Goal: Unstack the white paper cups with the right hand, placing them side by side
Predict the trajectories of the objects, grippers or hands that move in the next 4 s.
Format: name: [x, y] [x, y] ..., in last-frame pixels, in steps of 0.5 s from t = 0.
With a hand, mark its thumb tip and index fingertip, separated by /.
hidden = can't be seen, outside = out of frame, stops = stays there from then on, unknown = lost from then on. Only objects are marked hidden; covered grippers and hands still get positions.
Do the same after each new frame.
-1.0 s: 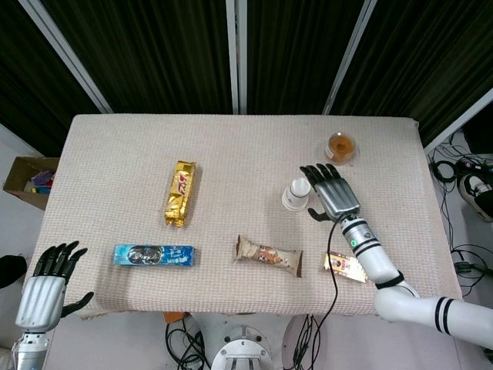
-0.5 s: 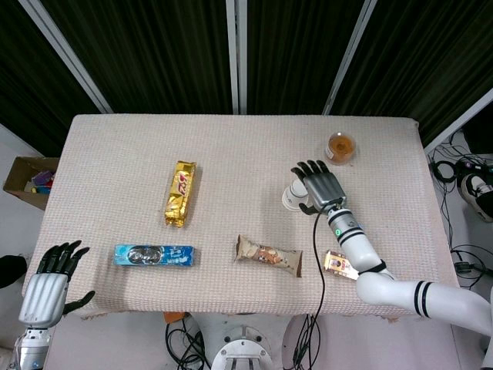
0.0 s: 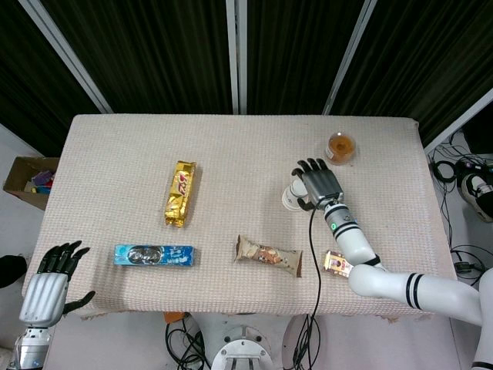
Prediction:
white paper cup: [297, 194] [295, 193] [297, 190] [286, 183] [269, 187] [270, 195] stops
left robot hand: [94, 292]/[89, 248] [94, 293]/[89, 249] [92, 292]/[87, 248] [94, 293]/[88, 249] [91, 294]/[85, 251] [91, 296]/[84, 252] [90, 296]/[83, 253] [83, 294]/[76, 250] [75, 292]/[67, 247]
right robot hand: [298, 199]/[293, 173] [297, 197]/[293, 176] [300, 194]/[294, 173] [290, 189]/[282, 166] [271, 191]/[263, 171] [272, 198]/[264, 179] [279, 200]/[269, 173] [323, 210]/[316, 171] [380, 227]/[381, 183]

